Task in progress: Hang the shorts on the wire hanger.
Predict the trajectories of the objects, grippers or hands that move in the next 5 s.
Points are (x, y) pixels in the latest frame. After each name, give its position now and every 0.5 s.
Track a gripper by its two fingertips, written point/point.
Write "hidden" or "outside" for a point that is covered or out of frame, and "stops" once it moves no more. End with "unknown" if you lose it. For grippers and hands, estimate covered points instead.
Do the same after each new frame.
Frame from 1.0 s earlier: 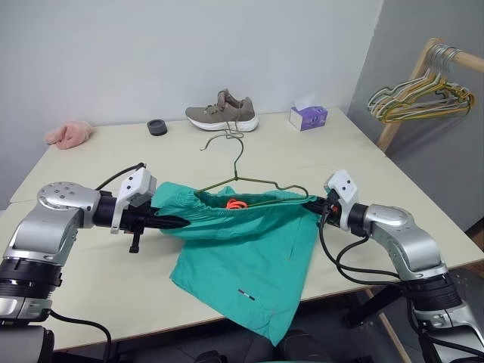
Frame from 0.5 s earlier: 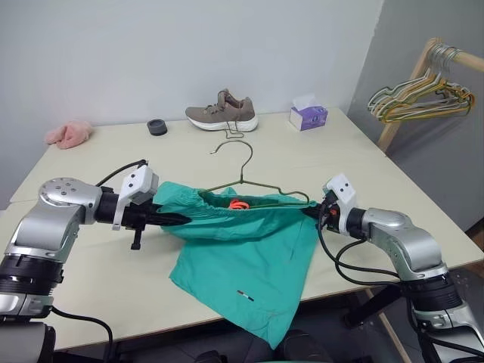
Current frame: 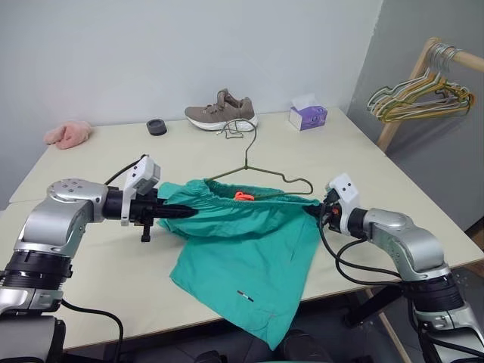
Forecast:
teal shorts: (244, 250) (244, 252) (244, 252) (245, 252) (246, 253) (249, 254) (255, 259) (257, 261) (262, 259) (282, 253) (378, 232)
green wire hanger: (245, 175) (250, 182) (248, 183) (247, 184) (248, 197) (258, 207) (266, 217) (268, 216) (272, 211) (318, 191) (443, 184)
left gripper: (198, 212)/(197, 209) (199, 216)/(197, 214) (198, 216)/(196, 213) (196, 215)/(195, 213) (194, 222)/(192, 220) (204, 235)/(203, 232) (211, 239)/(210, 236) (213, 240)/(211, 238) (216, 225)/(202, 204) (191, 197)/(175, 173) (284, 207)/(272, 174)
right gripper: (302, 207)/(303, 205) (302, 208)/(304, 206) (305, 210)/(307, 207) (308, 211)/(309, 209) (306, 216)/(308, 213) (302, 219)/(304, 210) (312, 240)/(312, 210) (304, 239)/(304, 226) (308, 233)/(308, 229) (331, 245)/(333, 241) (425, 239)/(426, 236)

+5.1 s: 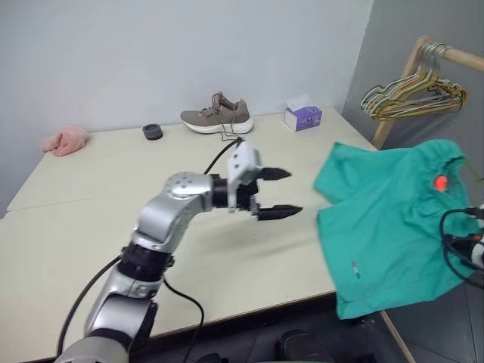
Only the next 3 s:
teal shorts: (397, 228) (463, 221) (463, 223) (462, 220) (466, 225) (465, 234) (459, 236)
left gripper: (302, 209)/(292, 175) (355, 171)/(339, 130) (379, 174)/(361, 130) (406, 152)/(382, 109) (396, 155)/(374, 113) (380, 159)/(360, 119) (242, 145)/(211, 132)
right gripper: (443, 238)/(445, 234) outside outside outside outside outside (334, 150)/(368, 126)

